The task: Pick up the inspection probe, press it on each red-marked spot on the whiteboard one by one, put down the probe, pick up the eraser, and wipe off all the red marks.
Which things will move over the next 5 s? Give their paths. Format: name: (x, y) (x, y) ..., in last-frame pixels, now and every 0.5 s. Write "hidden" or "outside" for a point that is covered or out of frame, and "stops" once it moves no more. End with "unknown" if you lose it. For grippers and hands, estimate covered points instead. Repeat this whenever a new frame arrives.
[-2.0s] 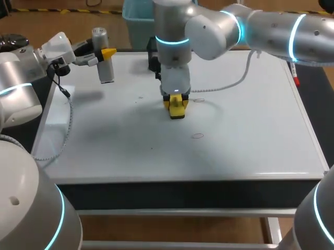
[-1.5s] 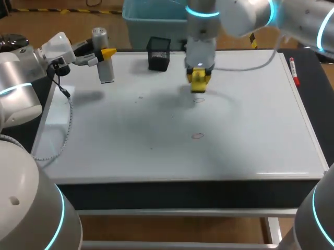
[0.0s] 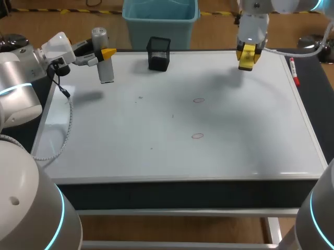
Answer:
grey cylindrical inspection probe: (103, 56) (103, 56) (103, 56) (110, 55) (142, 51) (172, 53) (188, 59) (196, 66) (200, 73) (202, 75) (201, 77)
yellow whiteboard eraser: (247, 58) (259, 62) (262, 60) stops
robot's left gripper: (107, 44) (107, 44) (107, 44) (113, 45) (148, 39) (181, 41) (197, 50) (205, 57) (208, 63) (210, 65) (209, 68)
robot's right gripper: (249, 59) (260, 63) (263, 62) stops

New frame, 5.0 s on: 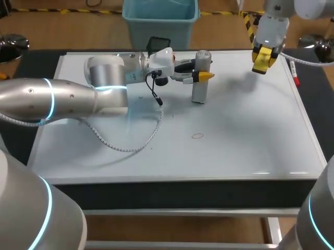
grey cylindrical inspection probe: (201, 77) (199, 77) (189, 73) (176, 69) (163, 64) (142, 64) (130, 64) (126, 64) (123, 64) stops
yellow whiteboard eraser: (262, 60) (262, 60) (262, 60) (262, 60) (262, 60) (262, 60) (258, 62) (251, 65) (238, 73) (217, 89) (204, 98)
robot's left gripper: (209, 68) (207, 69) (207, 67) (199, 57) (173, 54) (145, 54) (131, 53) (127, 52) stops
robot's right gripper: (263, 62) (263, 62) (263, 62) (263, 62) (263, 62) (263, 62) (263, 62) (263, 62) (237, 74) (214, 89) (202, 100)

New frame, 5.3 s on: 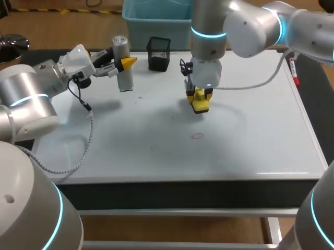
yellow whiteboard eraser: (199, 101) (201, 101) (205, 99) (209, 96) (209, 92) (208, 88) (196, 97) (196, 101) (204, 98) (215, 93) (226, 84)
robot's right gripper: (199, 100) (200, 100) (203, 102) (215, 97) (217, 86) (208, 89) (194, 98) (195, 101) (201, 100) (214, 95) (225, 86)

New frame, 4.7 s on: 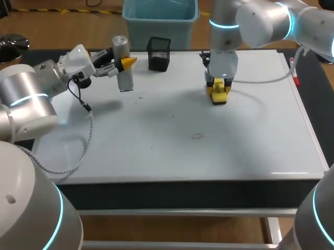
grey cylindrical inspection probe: (123, 64) (123, 64) (123, 64) (123, 64) (123, 64) (139, 67) (173, 77) (193, 90) (196, 99) (199, 108) (200, 111)
yellow whiteboard eraser: (219, 92) (231, 80) (245, 78) (259, 75) (262, 76) stops
robot's left gripper: (127, 52) (127, 52) (127, 52) (127, 52) (127, 52) (142, 56) (182, 66) (203, 81) (204, 89) (207, 98) (208, 101)
robot's right gripper: (219, 93) (231, 81) (246, 79) (259, 77) (262, 78) stops

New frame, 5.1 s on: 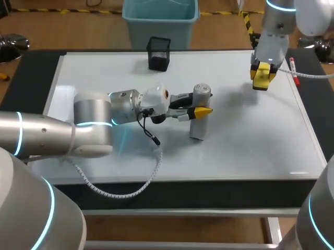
grey cylindrical inspection probe: (200, 111) (200, 113) (199, 113) (196, 105) (177, 92) (156, 82) (139, 75) (125, 69) stops
yellow whiteboard eraser: (262, 77) (262, 77) (262, 77) (262, 77) (262, 77) (262, 77) (262, 77) (261, 78) (252, 89) (236, 116) (216, 139)
robot's left gripper: (208, 102) (207, 104) (207, 104) (207, 96) (185, 83) (156, 71) (136, 65) (128, 58) stops
robot's right gripper: (262, 78) (262, 78) (262, 78) (262, 78) (262, 78) (262, 78) (262, 78) (262, 78) (253, 91) (236, 116) (216, 141)

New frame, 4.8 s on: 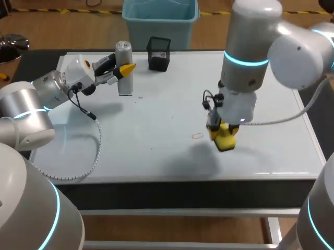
yellow whiteboard eraser: (223, 135) (206, 145) (198, 142) (199, 140) (206, 134) (212, 128) (209, 120) (199, 126) (194, 130) (192, 132) (201, 127)
robot's right gripper: (223, 136) (207, 144) (198, 142) (199, 139) (206, 135) (214, 130) (209, 119) (199, 127) (193, 130) (191, 133) (202, 128)

